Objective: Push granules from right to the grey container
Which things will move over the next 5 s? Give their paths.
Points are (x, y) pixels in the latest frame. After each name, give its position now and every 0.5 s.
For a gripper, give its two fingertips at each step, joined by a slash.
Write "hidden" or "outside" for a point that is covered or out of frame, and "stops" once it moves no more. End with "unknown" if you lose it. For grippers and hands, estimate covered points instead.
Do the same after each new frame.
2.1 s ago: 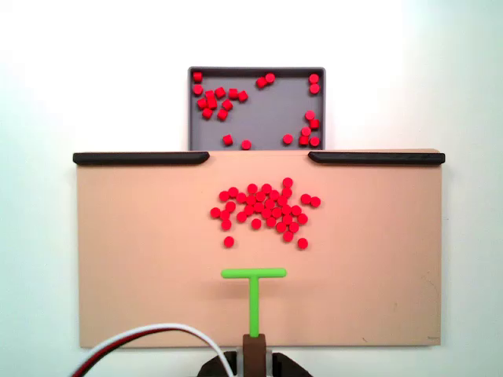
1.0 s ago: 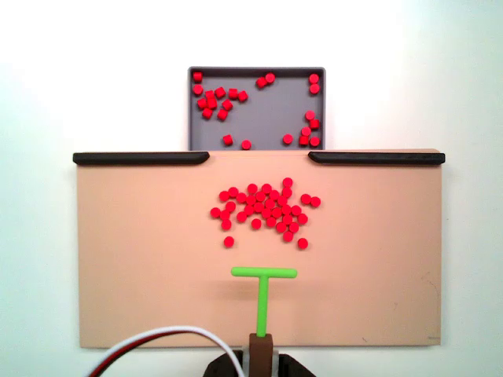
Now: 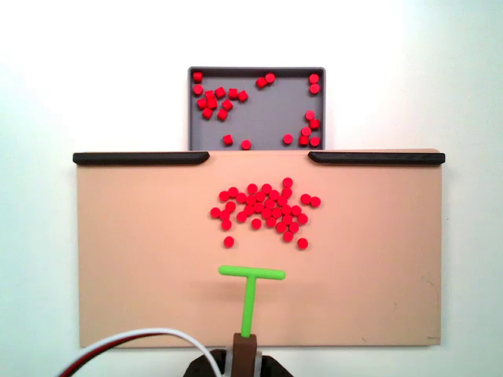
green T-shaped pusher: (248, 310) (267, 312) (294, 314) (352, 320) (400, 279) (390, 258) (380, 241) (373, 226) (363, 219) (355, 216) (348, 212)
black robot gripper: (227, 350)/(261, 355) (256, 355)/(288, 353) (295, 358)/(325, 348) (382, 352)/(397, 327) (430, 308)/(444, 281) (418, 286)/(431, 258) (408, 268)/(419, 239) (402, 250)/(412, 223) (392, 243)/(401, 216) (383, 239)/(391, 212) (376, 235)/(383, 208)

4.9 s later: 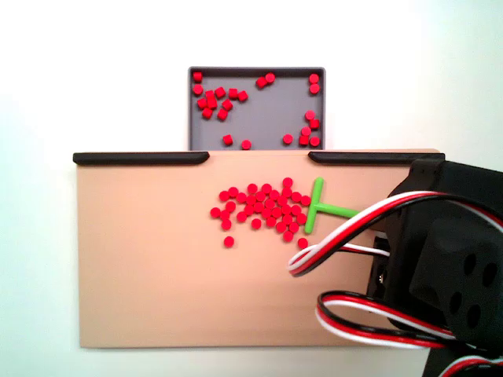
green T-shaped pusher: (349, 213) (345, 207) (343, 207) (336, 199) (325, 193) (317, 185) (306, 177) (298, 167) (292, 149) (267, 167) (279, 276)
pile of red granules: (265, 210) (264, 210) (263, 210) (261, 208) (259, 205) stops
black robot gripper: (376, 236)/(384, 210) (373, 228)/(380, 201) (369, 228)/(377, 201) (359, 224)/(370, 197) (345, 219)/(359, 195) (334, 216)/(350, 193) (321, 210)/(339, 189) (309, 201)/(329, 184) (293, 188)/(318, 176) (257, 208)/(289, 203) (262, 320)/(298, 321)

